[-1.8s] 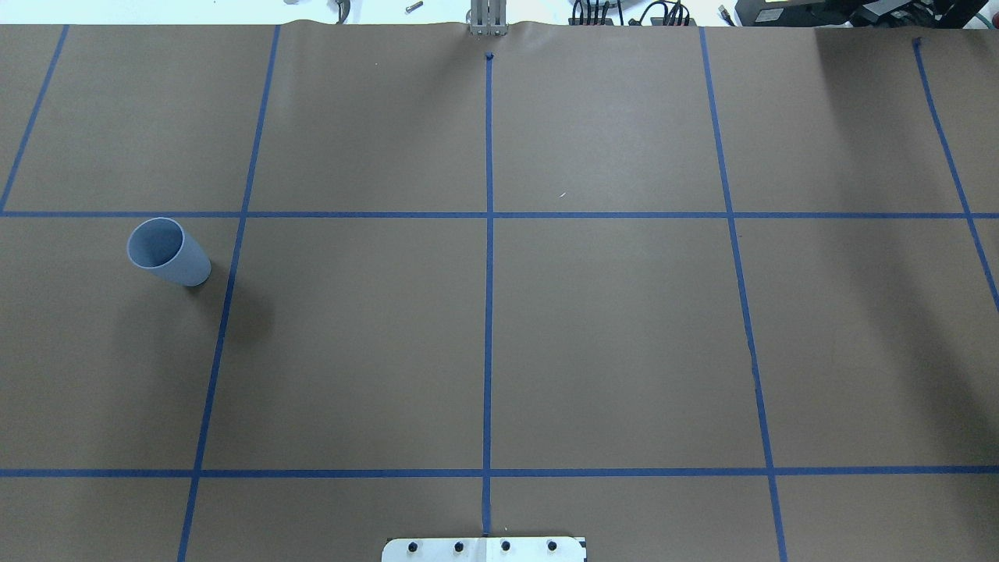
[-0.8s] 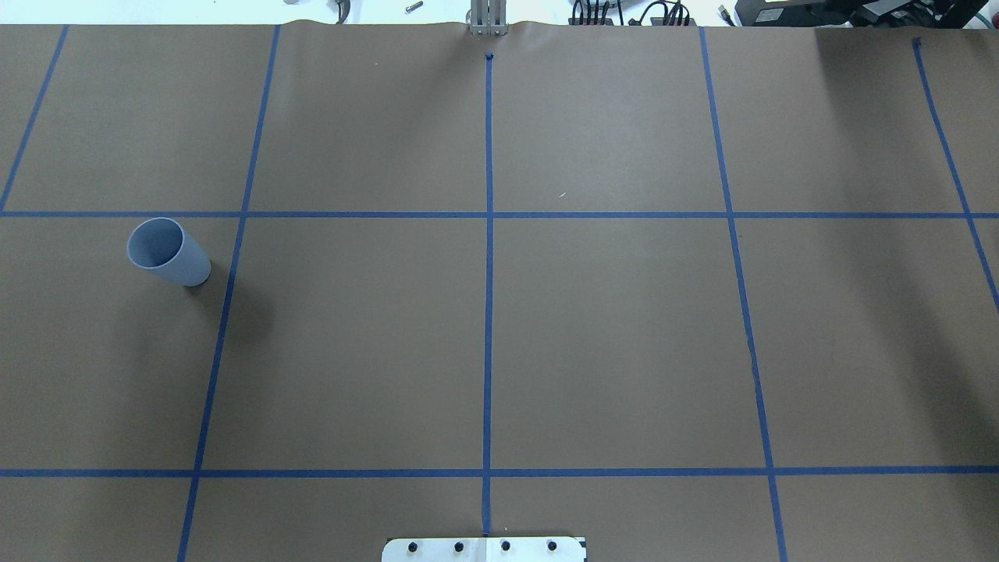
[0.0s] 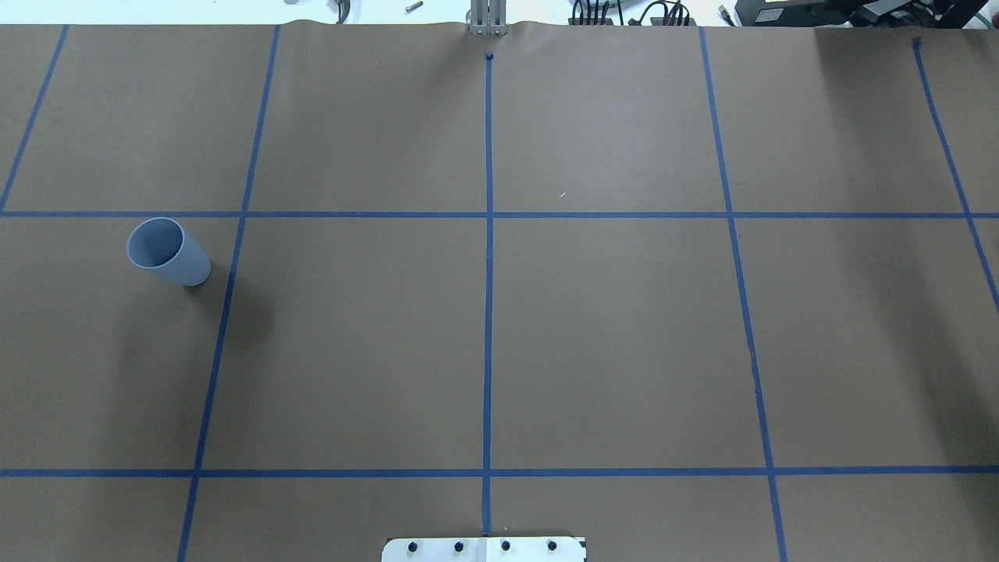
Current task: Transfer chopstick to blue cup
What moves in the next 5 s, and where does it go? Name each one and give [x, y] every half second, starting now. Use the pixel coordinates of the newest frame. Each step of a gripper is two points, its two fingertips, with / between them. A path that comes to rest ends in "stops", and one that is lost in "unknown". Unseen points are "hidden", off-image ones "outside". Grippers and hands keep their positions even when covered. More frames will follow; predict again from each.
blue cup: [169, 251] [169, 251] [169, 251] [169, 251] [169, 251] [169, 251] [169, 251] [176, 247] [213, 230] [366, 222] [458, 234]
robot's left gripper: outside outside outside outside/[43, 231] [64, 226]/[121, 226] [90, 226]/[147, 224] [111, 242]/[165, 241] [137, 248]/[152, 248] [184, 235]/[186, 234] [341, 227]/[344, 226] [457, 233]/[460, 232]

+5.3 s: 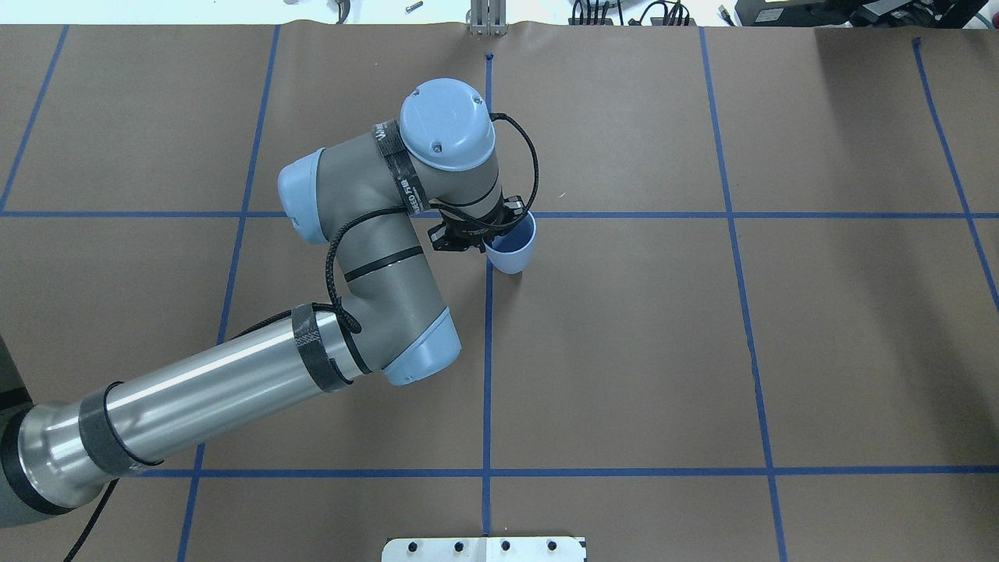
robot's left gripper: [482, 246]/[485, 245] [474, 254]/[477, 253] [468, 256]/[472, 254] [454, 257]/[500, 240] [399, 242]/[464, 222] [296, 231]/[368, 218] [288, 234]/[360, 223] [289, 235]/[360, 224] [291, 235]/[362, 224] [297, 234]/[367, 222] [300, 230]/[369, 219]

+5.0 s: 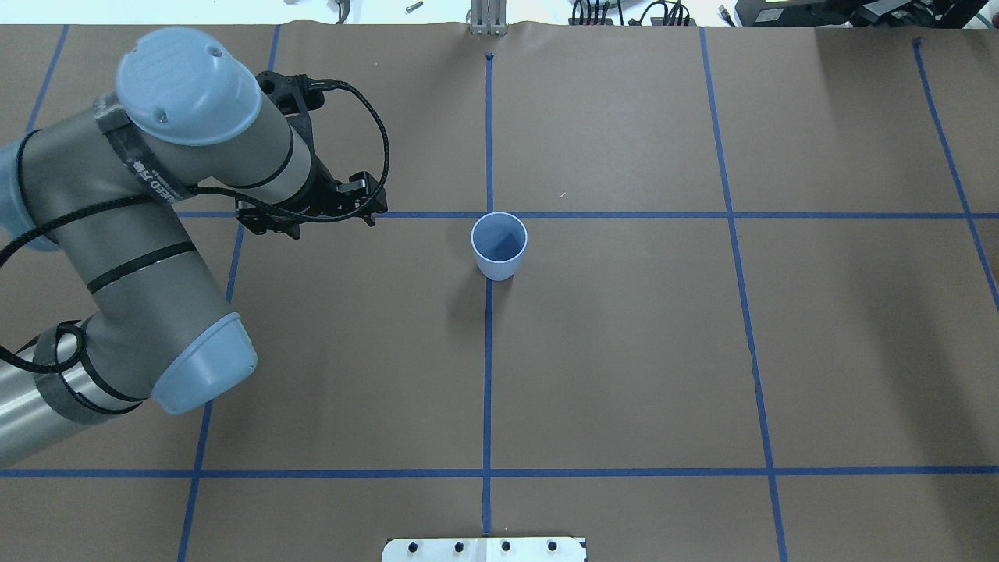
pink chopstick: hidden [987, 172] [816, 167] [625, 161] [500, 170] [515, 192] [515, 205] stops
robot's left gripper: [300, 230]/[369, 219] [264, 206]/[335, 194] [126, 172]/[200, 168] [29, 168]/[103, 172] [15, 175]/[90, 179] [18, 178]/[92, 181] [19, 179]/[93, 182] [20, 181]/[94, 183] [23, 181]/[97, 183] [17, 180]/[92, 183] outside/[33, 186]
robot's right gripper: outside outside [836, 167]/[844, 170] [585, 170]/[593, 175] [494, 170]/[501, 174] [512, 191]/[519, 196] [510, 207]/[516, 211] [514, 193]/[548, 213] [669, 141]/[732, 180] [865, 134]/[928, 160] outside

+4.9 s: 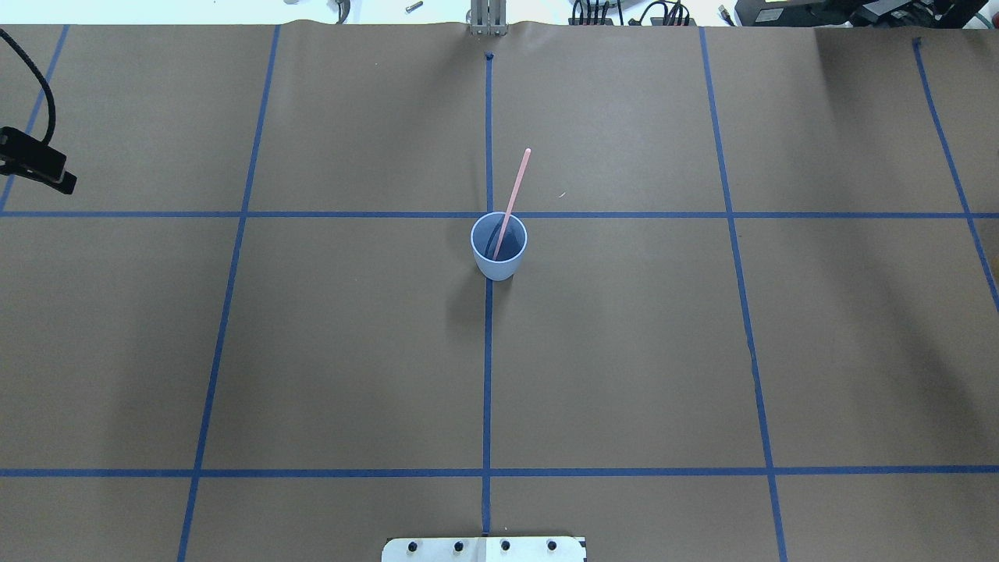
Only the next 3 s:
robot's left gripper: outside/[64, 186] outside outside outside outside outside outside

